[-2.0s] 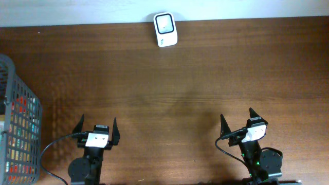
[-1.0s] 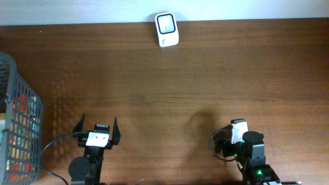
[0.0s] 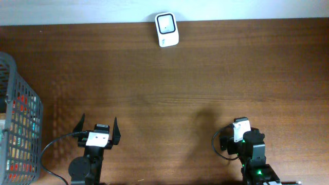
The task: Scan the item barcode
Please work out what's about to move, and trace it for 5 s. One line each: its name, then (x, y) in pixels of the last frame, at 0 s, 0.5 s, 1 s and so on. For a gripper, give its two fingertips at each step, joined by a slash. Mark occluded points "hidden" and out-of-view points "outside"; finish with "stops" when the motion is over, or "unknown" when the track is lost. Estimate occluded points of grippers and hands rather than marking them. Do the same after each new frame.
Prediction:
left gripper: (84, 114)/(116, 117) (84, 114)/(116, 117) (84, 114)/(116, 117) (84, 114)/(116, 117) (84, 114)/(116, 117) (74, 110)/(109, 112) (13, 55)/(85, 66) outside outside outside outside
right gripper: (222, 142)/(252, 138) (222, 96)/(254, 87) (232, 112)/(272, 99) (224, 128)/(257, 115) (222, 137)/(251, 125) stops

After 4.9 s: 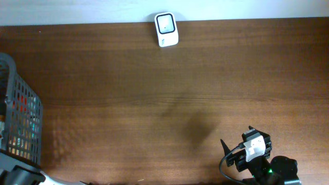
teal wipes packet: hidden hidden (115, 75) (148, 81) (162, 88) (168, 94) stops
orange spaghetti pack: (19, 135) (19, 135) (19, 135) (19, 135) (19, 135) (19, 135) (19, 135) (19, 135) (19, 135) (16, 134) (25, 118)
left gripper: outside outside (107, 69)/(119, 76) (144, 76)/(153, 88) (153, 68)/(165, 85) (152, 58)/(170, 77) (30, 46)/(57, 48) outside outside outside outside

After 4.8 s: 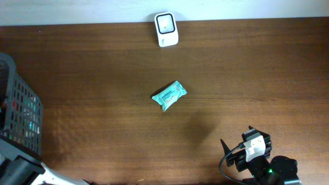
teal wipes packet: (169, 96) (169, 96) (169, 96) (174, 96) (187, 99) stops
orange spaghetti pack: (14, 134) (46, 86) (90, 63) (149, 101) (159, 110) stops
left gripper: outside outside (77, 49)/(95, 49) (127, 67)/(146, 70) (93, 39)/(123, 40) outside outside outside outside outside outside

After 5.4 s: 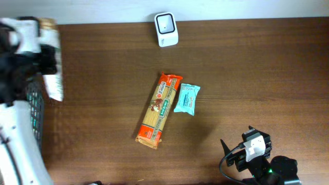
white tube with gold cap: (52, 60) (82, 78) (113, 96) (137, 111) stops
left gripper: (40, 61)/(56, 60) outside outside outside outside outside outside outside (5, 116)/(25, 113) (5, 116)/(23, 114) outside

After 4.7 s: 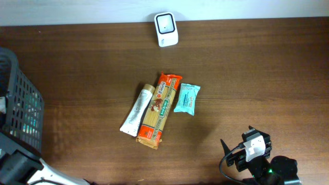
small teal tissue pack: (30, 124) (30, 124) (30, 124) (30, 124) hidden (30, 124) (30, 124) (30, 124) (68, 113) (131, 96) (175, 102)
left gripper: (5, 116)/(22, 114) outside outside (112, 96)/(141, 100) (41, 45)/(85, 43) outside outside (22, 118)/(35, 116) (60, 107)/(72, 108) (124, 89)/(134, 94) (168, 86)/(180, 95)

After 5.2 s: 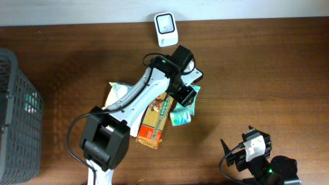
small teal tissue pack: (31, 103) (31, 103) (31, 103) (31, 103) hidden (164, 84) (185, 118) stops
left gripper: (173, 94)/(189, 104) outside outside (18, 105)/(32, 101) outside (156, 78)/(163, 88) (179, 108)/(189, 115) (69, 52)/(112, 55) (10, 69)/(54, 62) stops
right gripper: (221, 139)/(250, 126) (221, 139)/(250, 126) (221, 139)/(250, 126) (221, 139)/(250, 126) (221, 139)/(250, 126) (221, 139)/(250, 126) (221, 139)/(250, 126) (221, 139)/(250, 126) (221, 139)/(250, 126) (219, 134)/(246, 120) (208, 121)/(230, 102)

